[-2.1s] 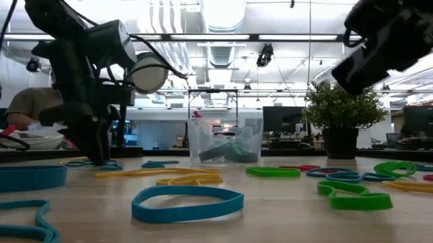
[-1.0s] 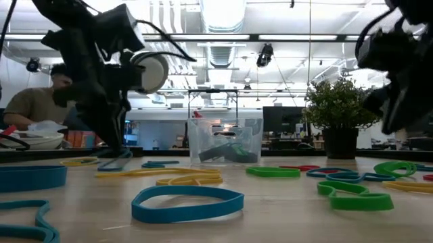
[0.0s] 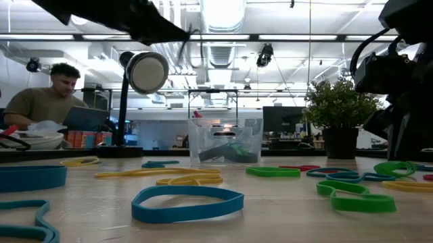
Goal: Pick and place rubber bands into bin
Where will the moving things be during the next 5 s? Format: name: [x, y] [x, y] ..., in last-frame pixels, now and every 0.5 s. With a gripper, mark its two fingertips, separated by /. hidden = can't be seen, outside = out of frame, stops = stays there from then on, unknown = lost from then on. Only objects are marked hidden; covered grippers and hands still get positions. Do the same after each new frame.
thin blue rubber band: [191, 49] [211, 82] [223, 115] [225, 147] stops
green rubber band: [395, 169] [395, 169] [395, 169] [394, 169] [396, 169] [357, 126] [318, 84] [284, 63] [258, 80] [233, 102] [221, 115]
robot's left gripper: [190, 37]/[190, 37] [222, 78]/[222, 78] [221, 93]/[222, 94] [221, 84]/[223, 85] [208, 52]/[210, 51] [183, 59]/[182, 57] [154, 98]/[150, 98] [123, 129]/[119, 130] [127, 127]/[123, 127] [143, 130]/[137, 133] [143, 157]/[137, 164]
robot's right gripper: [399, 160]/[394, 162] [398, 157]/[393, 160] [403, 158]/[393, 163] [409, 176]/[397, 180] [407, 179]/[407, 179] [381, 136]/[381, 136] [325, 62]/[325, 63] [275, 44]/[275, 44] [256, 72]/[256, 72] [230, 92]/[230, 92] [222, 102]/[222, 102]

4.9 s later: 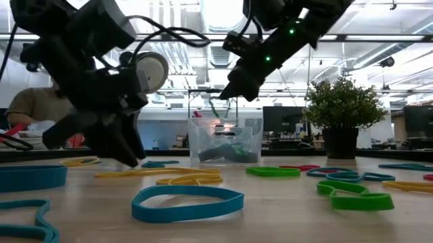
green rubber band: [220, 108] [225, 143] [225, 145] stops
thin blue rubber band: [159, 164] [159, 164] [159, 164] [159, 164] [158, 163] [157, 158] [164, 137] [195, 95] [210, 98] [212, 114] [214, 109]
robot's left gripper: [142, 157]/[136, 164] [149, 144]/[144, 150] [153, 142]/[147, 148] [154, 156]/[148, 159] [146, 170]/[144, 171] [148, 157]/[148, 157] [165, 114]/[165, 114] [192, 65]/[192, 65] [209, 79]/[209, 79] [215, 84]/[215, 87] [216, 76]/[219, 85]
robot's right gripper: [220, 99]/[220, 99] [222, 107]/[224, 105] [228, 89]/[228, 89] [241, 78]/[237, 80] [251, 81]/[246, 83] [279, 100]/[274, 101] [352, 147]/[346, 146] [395, 165]/[386, 163] [387, 155]/[379, 154] [335, 105]/[324, 108] [303, 154]/[295, 153]

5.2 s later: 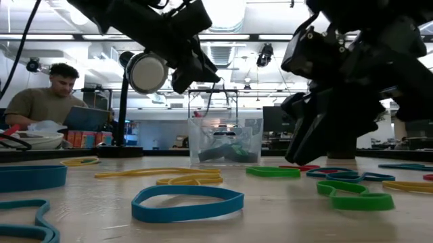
thin blue rubber band: [216, 105] [225, 127] [234, 148] [237, 151] stops
green rubber band: [273, 172] [273, 172] [275, 171] [279, 170] [270, 158] [253, 125] [238, 103] [235, 119] [232, 136] [230, 146] [230, 146]
robot's left gripper: [214, 72]/[216, 79] [214, 84]/[215, 91] [220, 81]/[221, 85] [212, 47]/[212, 49] [186, 26]/[184, 24] [149, 61]/[143, 59] [135, 84]/[129, 83] [134, 87]/[127, 87] [90, 125]/[84, 128] [82, 123]/[78, 130] [83, 138]/[80, 145]
robot's right gripper: [296, 162]/[289, 161] [294, 162]/[287, 162] [296, 163]/[290, 163] [302, 182]/[296, 180] [287, 170]/[287, 170] [257, 121]/[257, 121] [236, 78]/[236, 78] [237, 100]/[237, 99] [234, 108]/[233, 104] [229, 109]/[228, 106] [232, 103]/[229, 101]

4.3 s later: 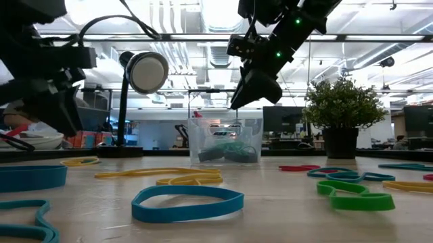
yellow rubber band: [80, 162] [80, 162] [80, 162] [80, 162] [80, 162] [79, 161] [84, 159] [119, 140] [171, 82] [196, 85] [214, 106]
robot's left gripper: [79, 126]/[74, 132] [78, 136]/[74, 143] [90, 138]/[88, 145] [95, 145]/[93, 151] [95, 150]/[93, 155] [91, 159]/[89, 163] [96, 154]/[96, 154] [135, 115]/[135, 115] [189, 51]/[189, 51] [206, 50]/[206, 50] [228, 90]/[228, 90]
robot's right gripper: [232, 108]/[232, 104] [229, 105]/[227, 103] [243, 104]/[238, 102] [271, 95]/[264, 94] [294, 92]/[288, 91] [298, 78]/[292, 78] [300, 82]/[295, 82] [303, 92]/[298, 91] stops

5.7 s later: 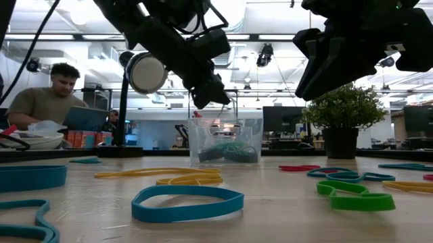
yellow rubber band: [227, 121] [229, 127] [234, 145] stops
red rubber band: [300, 168] [300, 168] [300, 168] [300, 168] [300, 168] [300, 168] [300, 167] [302, 168] [298, 164] [262, 136] [231, 106]
blue rubber band: [332, 173] [332, 173] [332, 173] [332, 173] [332, 173] [332, 173] [332, 173] [333, 173] [332, 173] [323, 173] [323, 173]
robot's left gripper: [223, 97]/[226, 101] [224, 103]/[226, 108] [224, 104]/[226, 109] [198, 81]/[198, 83] [172, 66]/[171, 67] stops
robot's right gripper: [304, 98]/[299, 97] [304, 99]/[299, 97] [304, 99]/[299, 97] [310, 131]/[307, 130] [303, 141]/[298, 140] [303, 164]/[299, 163] [306, 167]/[302, 166] [309, 170]/[306, 170] [304, 163]/[304, 163] [263, 115]/[263, 115] [246, 76]/[246, 76]

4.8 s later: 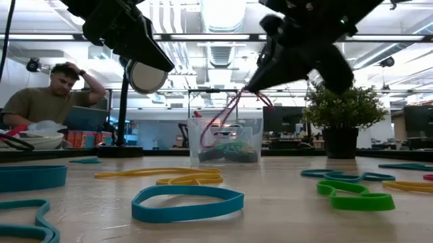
red rubber band: [233, 113] [228, 95] [239, 107] [234, 109] [232, 114] [228, 145] stops
teal rubber band: [85, 161] [85, 161] [85, 161] [85, 161] [85, 161] [85, 161] [85, 161] [85, 161] [85, 161] [92, 162] [100, 164]
robot's left gripper: [172, 67]/[171, 69] [172, 68]/[171, 69] [172, 68]/[170, 69] [170, 69]/[169, 71] [170, 69]/[169, 71] [153, 85]/[151, 88] [110, 118]/[113, 120] [97, 139]/[99, 141] [85, 153]/[85, 158] [85, 159]/[85, 162] [94, 163]/[94, 163]
robot's right gripper: [250, 89]/[250, 89] [241, 77]/[241, 77] [242, 90]/[242, 90] [234, 92]/[234, 92] [231, 96]/[231, 94] [230, 96]/[230, 91] [210, 67]/[207, 65] [239, 73]/[233, 73] [246, 83]/[241, 83] [258, 101]/[253, 101] [259, 101]/[253, 102]

